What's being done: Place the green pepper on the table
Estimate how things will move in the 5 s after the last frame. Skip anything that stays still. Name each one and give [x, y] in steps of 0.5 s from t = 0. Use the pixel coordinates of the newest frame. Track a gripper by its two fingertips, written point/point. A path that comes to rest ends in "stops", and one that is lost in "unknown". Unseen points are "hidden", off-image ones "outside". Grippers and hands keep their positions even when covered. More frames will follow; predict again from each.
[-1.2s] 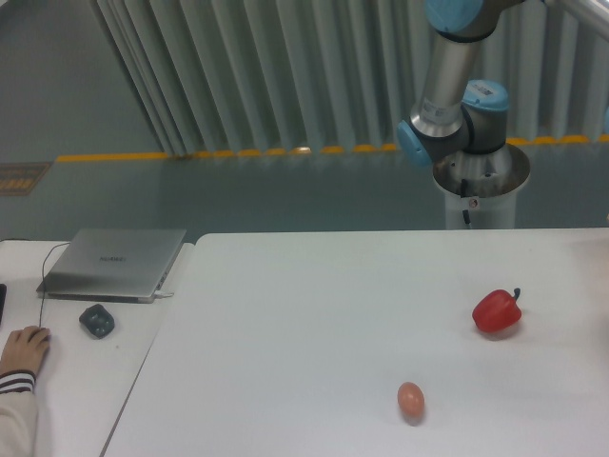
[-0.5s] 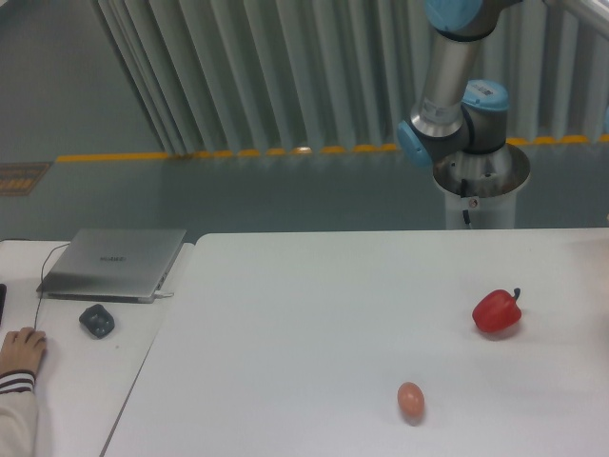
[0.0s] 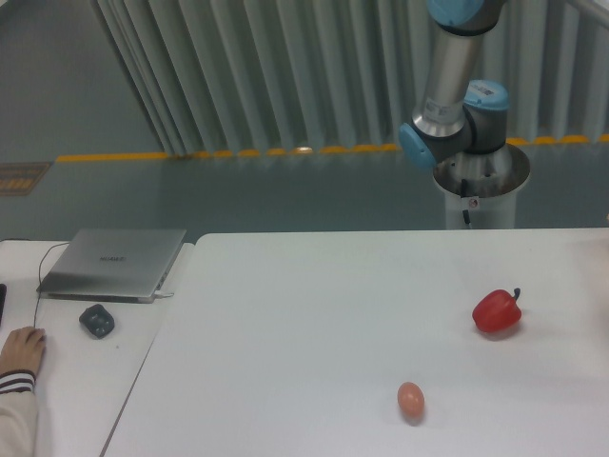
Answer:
green bell pepper: hidden hidden hidden hidden hidden hidden hidden [607, 302] [574, 337] [550, 364] [557, 363]
gripper: outside outside outside outside outside outside outside outside/[607, 292] [581, 361]/[547, 343] [583, 370]/[531, 342] outside/[564, 319]

